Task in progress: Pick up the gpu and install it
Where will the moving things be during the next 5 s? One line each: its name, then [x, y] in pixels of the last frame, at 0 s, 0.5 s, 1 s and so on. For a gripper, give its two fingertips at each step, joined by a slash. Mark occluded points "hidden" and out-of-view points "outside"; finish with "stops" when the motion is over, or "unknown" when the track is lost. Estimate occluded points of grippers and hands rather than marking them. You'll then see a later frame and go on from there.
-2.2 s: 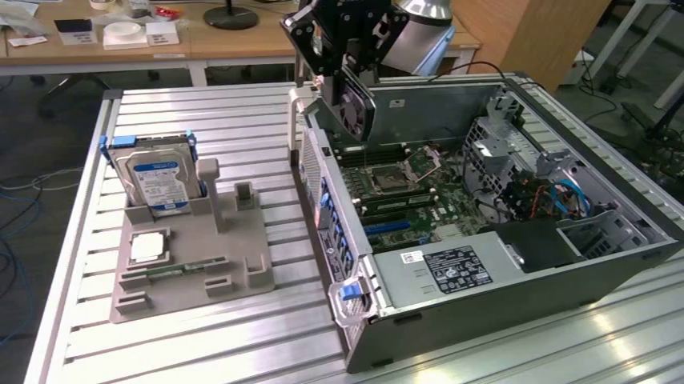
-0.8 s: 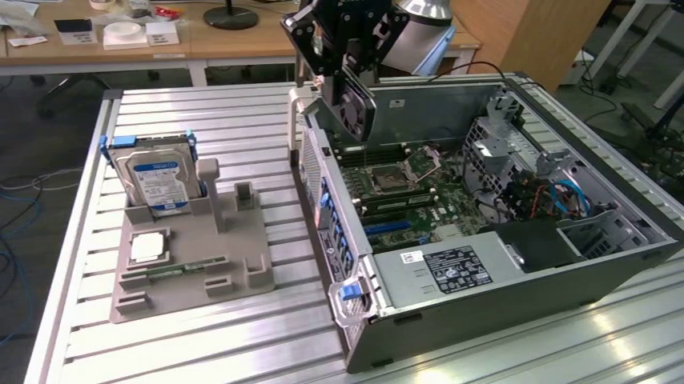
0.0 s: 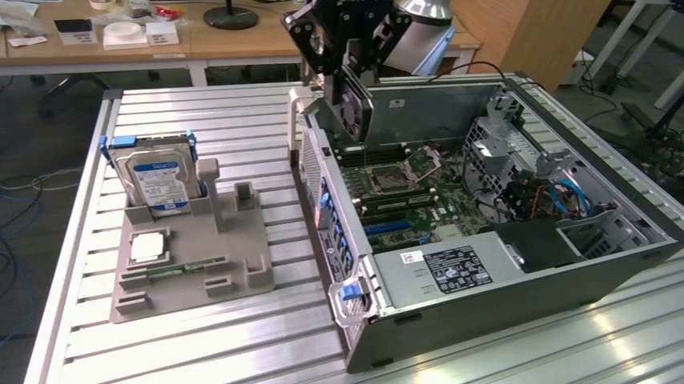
graphics card: [343, 94] [352, 93] [358, 92] [363, 92] [364, 92] [364, 92] [364, 92] [365, 92] [376, 91] [391, 90] [409, 90]
black robot gripper: [335, 100]/[345, 97] [341, 99]/[352, 96] [347, 99]/[358, 96] [353, 98]/[363, 95] [354, 98]/[364, 95] [354, 98]/[364, 95] [354, 98]/[364, 95] [354, 98]/[365, 95] [365, 98]/[375, 94] [379, 97]/[390, 94] [396, 96]/[407, 93]

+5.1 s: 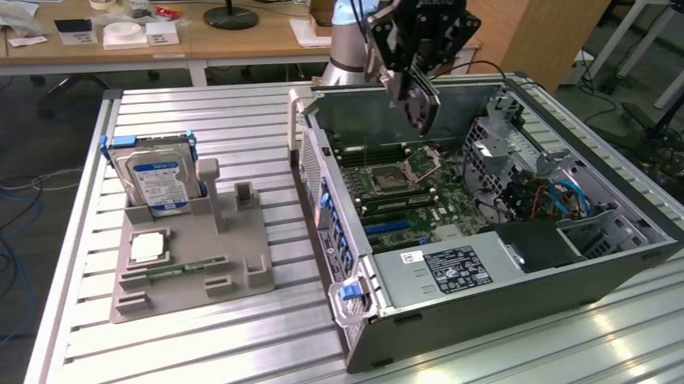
graphics card: [413, 90] [429, 90] [441, 90] [449, 90] [456, 90] [461, 89] stops
black robot gripper: [400, 96]/[410, 93] [416, 96]/[426, 93] [429, 96]/[439, 93] [437, 96]/[448, 93] [446, 96]/[457, 93] [452, 96]/[462, 93] stops

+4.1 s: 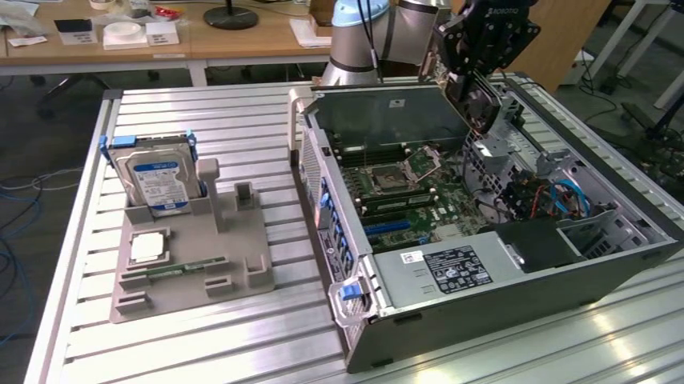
graphics card: [465, 89] [464, 88] [463, 88] [462, 87] [461, 87] [459, 86] [457, 85] [455, 84] stops

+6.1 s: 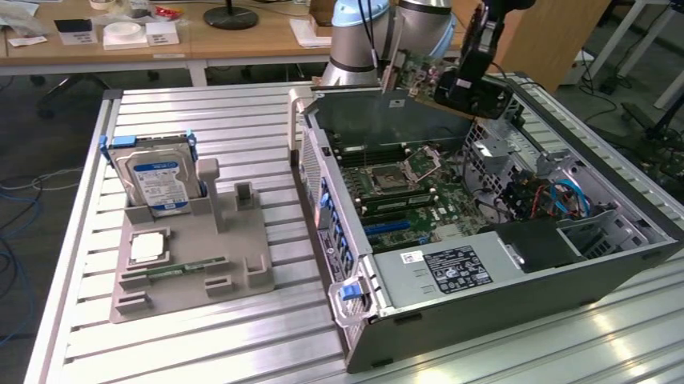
graphics card: [448, 83] [446, 84] [445, 85] [445, 85] [444, 86] [443, 86] [442, 87] [441, 89] [441, 91] [442, 94] [442, 98]

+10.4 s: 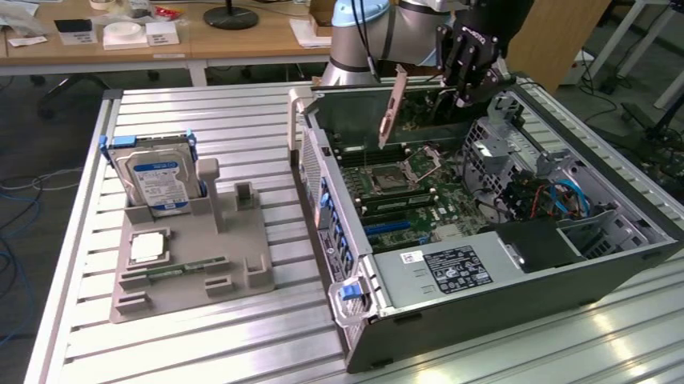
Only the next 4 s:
graphics card: [438, 107] [434, 109] [432, 111] [428, 115] [424, 121] [423, 126] [422, 132] [417, 140] [414, 146]
black robot gripper: [458, 118]/[455, 112] [454, 121]/[451, 114] [452, 123]/[449, 116] [448, 127]/[445, 121] [444, 132]/[440, 126] [442, 138]/[439, 132] [441, 144]/[438, 138] [436, 151]/[433, 145] [432, 157]/[429, 150]

